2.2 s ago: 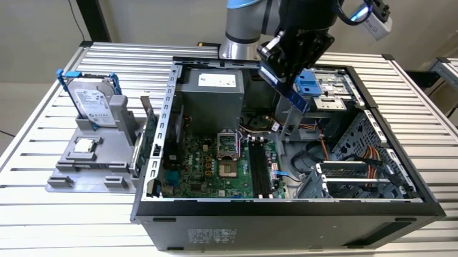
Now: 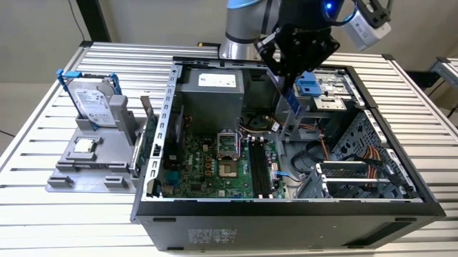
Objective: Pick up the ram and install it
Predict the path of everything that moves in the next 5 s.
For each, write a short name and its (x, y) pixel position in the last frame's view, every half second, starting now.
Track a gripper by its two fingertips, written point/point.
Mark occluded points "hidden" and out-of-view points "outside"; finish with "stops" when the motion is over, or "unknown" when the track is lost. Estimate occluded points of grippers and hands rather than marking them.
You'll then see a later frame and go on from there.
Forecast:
blue RAM stick: (283, 89) (284, 89) (284, 89) (284, 90) (284, 91) (284, 94) (284, 96) (284, 98) (285, 100) (287, 102) (289, 104)
gripper: (284, 91)/(284, 91) (284, 91)/(284, 91) (284, 91)/(284, 91) (284, 91)/(284, 91) (283, 93)/(283, 93) (282, 96)/(282, 96) (282, 99)/(282, 99) (281, 101)/(281, 101) (283, 103)/(283, 103) (287, 104)/(287, 104) (289, 106)/(289, 106)

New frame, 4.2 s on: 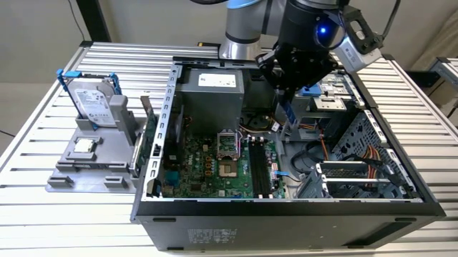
blue RAM stick: (285, 101) (288, 103) (291, 105) (291, 106) (291, 106) (291, 107) (290, 107) (291, 108) (292, 110) stops
gripper: (285, 103)/(285, 103) (288, 105)/(288, 105) (289, 106)/(289, 106) (289, 107)/(289, 107) (289, 107)/(289, 107) (289, 107)/(289, 107) (289, 107)/(289, 107) (291, 110)/(291, 110) (291, 112)/(291, 112) stops

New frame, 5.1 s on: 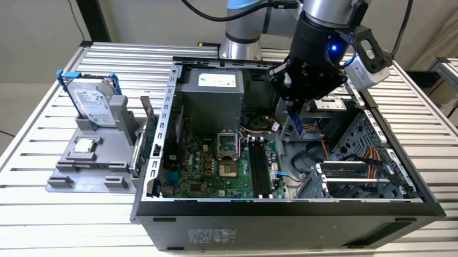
blue RAM stick: (293, 112) (293, 113) (293, 114) (293, 115) (292, 116) (292, 117) (291, 118) (289, 120) (288, 121) (288, 124) (286, 128)
gripper: (293, 113)/(293, 113) (293, 115)/(293, 115) (293, 116)/(293, 116) (293, 117)/(293, 117) (292, 118)/(292, 118) (292, 118)/(292, 118) (291, 119)/(291, 119) (289, 120)/(289, 120) (288, 122)/(288, 122) (287, 126)/(287, 126) (286, 129)/(286, 129)

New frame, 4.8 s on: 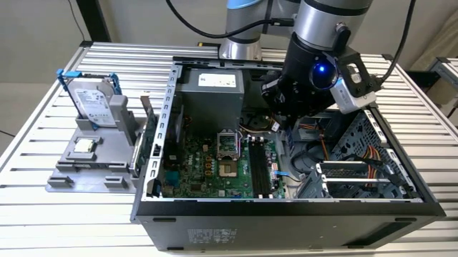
blue RAM stick: (287, 126) (285, 130) (283, 133) (282, 136) (281, 137) (281, 138) (280, 139) (280, 140) (280, 141) stops
gripper: (287, 128)/(287, 128) (285, 131)/(285, 131) (284, 134)/(284, 134) (282, 137)/(282, 137) (282, 138)/(282, 138) (281, 139)/(281, 139) (281, 139)/(281, 139) (281, 141)/(281, 141) (280, 143)/(280, 143) stops

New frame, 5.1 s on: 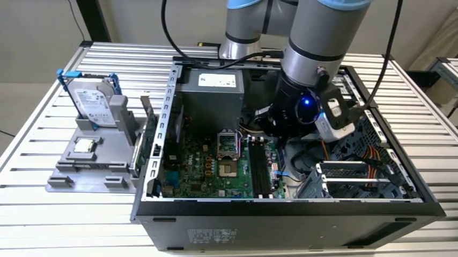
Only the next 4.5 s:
blue RAM stick: (278, 144) (278, 146) (277, 147) (277, 150) (276, 152) (275, 153) (274, 155) (273, 157) (272, 159) (272, 161)
gripper: (279, 146)/(279, 146) (279, 148)/(279, 148) (278, 149)/(278, 149) (278, 151)/(278, 151) (277, 153)/(277, 153) (276, 154)/(276, 154) (275, 156)/(275, 156) (274, 157)/(274, 157) stops

